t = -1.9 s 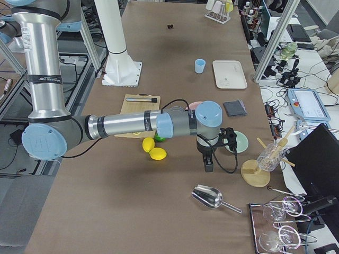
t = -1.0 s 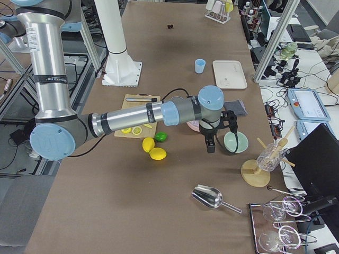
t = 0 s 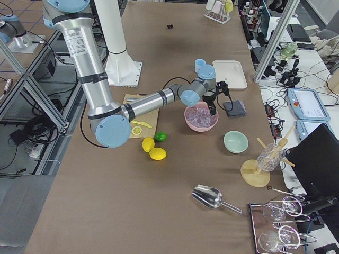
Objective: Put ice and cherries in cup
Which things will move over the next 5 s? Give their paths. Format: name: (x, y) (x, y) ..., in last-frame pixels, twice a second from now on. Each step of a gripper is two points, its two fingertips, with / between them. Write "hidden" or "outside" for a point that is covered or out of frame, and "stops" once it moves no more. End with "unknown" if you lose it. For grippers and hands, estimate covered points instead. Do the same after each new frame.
clear ice cube: (209, 121) (209, 121) (209, 121) (209, 121) (209, 121) (212, 119) (213, 110) (214, 91) (211, 72) (206, 62) (204, 61)
robot's right gripper: (207, 103)/(212, 114) (204, 105)/(209, 115) (204, 112)/(211, 121) (204, 115)/(211, 124) (206, 119)/(209, 122) (208, 117)/(210, 120) (209, 115)/(211, 118) (213, 94)/(215, 97) (209, 70)/(210, 73) (203, 56)/(204, 58) (201, 55)/(202, 57)

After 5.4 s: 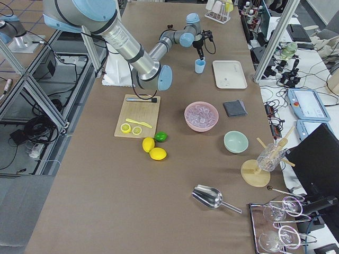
robot's right gripper: (201, 57)/(202, 59) (201, 50)/(204, 58) (201, 65)/(206, 75) (196, 94)/(201, 105) (194, 104)/(200, 114) (194, 110)/(200, 119) (193, 111)/(200, 121) (191, 113)/(197, 121) (194, 117)/(195, 118) (195, 118)/(195, 118) (195, 114)/(199, 119)

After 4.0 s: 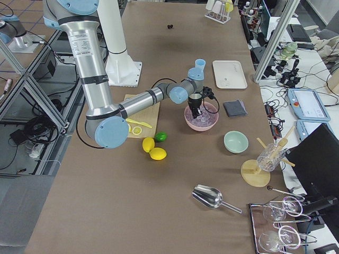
clear ice cube: (203, 120) (203, 120) (203, 120) (203, 120) (203, 120) (203, 120) (202, 119) (201, 118) (201, 111) (200, 91) (199, 72)
robot's right gripper: (194, 117)/(195, 118) (195, 118)/(195, 118) (195, 114)/(199, 119) (197, 111)/(204, 120) (199, 111)/(206, 120) (200, 112)/(206, 120) (200, 114)/(205, 120) (201, 114)/(204, 119) (201, 113)/(204, 118) (202, 99)/(205, 103) (200, 71)/(203, 75)

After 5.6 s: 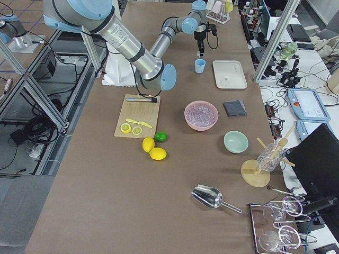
clear ice cube: (199, 54) (200, 55) (200, 58) (199, 61) (199, 62) hidden hidden hidden hidden hidden hidden
robot's left gripper: (201, 0)/(199, 4) (201, 1)/(199, 5) (201, 1)/(199, 5) (200, 2)/(198, 6) (197, 3)/(195, 7) (184, 9)/(182, 12) (176, 18)/(174, 21) (173, 24)/(171, 26) (172, 27)/(170, 30) stops
robot's right gripper: (200, 52)/(201, 56) (202, 53)/(203, 57) (202, 55)/(203, 59) (200, 58)/(201, 62) (200, 57)/(201, 63) (204, 53)/(206, 62) (207, 70)/(213, 80) (207, 100)/(216, 113) (207, 110)/(217, 123) stops

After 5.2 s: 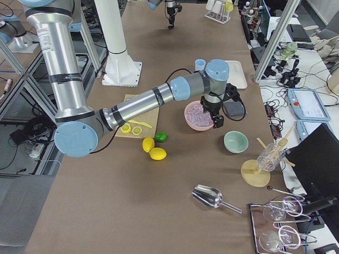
pair of dark cherries: (171, 27) (177, 30) (187, 34) (199, 40) (202, 49) (204, 59) (202, 62) stops
robot's left gripper: (172, 29)/(171, 29) (174, 29)/(174, 30) (191, 34)/(191, 35) (200, 40)/(200, 41) (205, 53)/(205, 54) (204, 59)/(204, 60) (201, 61)/(201, 63) (205, 52)/(206, 56) (209, 25)/(211, 28) (207, 1)/(208, 3) outside
robot's right gripper: (206, 113)/(215, 127) (206, 117)/(215, 130) (204, 119)/(213, 133) (204, 120)/(213, 134) (203, 120)/(212, 135) (204, 120)/(213, 134) (204, 121)/(213, 135) (204, 120)/(213, 135) (204, 123)/(213, 137) (209, 133)/(219, 147) (214, 136)/(224, 151)

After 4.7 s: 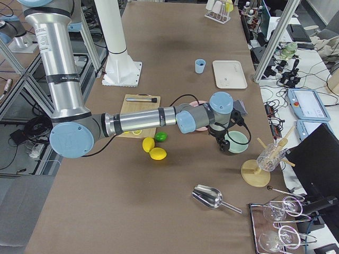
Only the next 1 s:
robot's right gripper: (211, 135)/(221, 149) (215, 137)/(225, 152) (217, 139)/(226, 155)

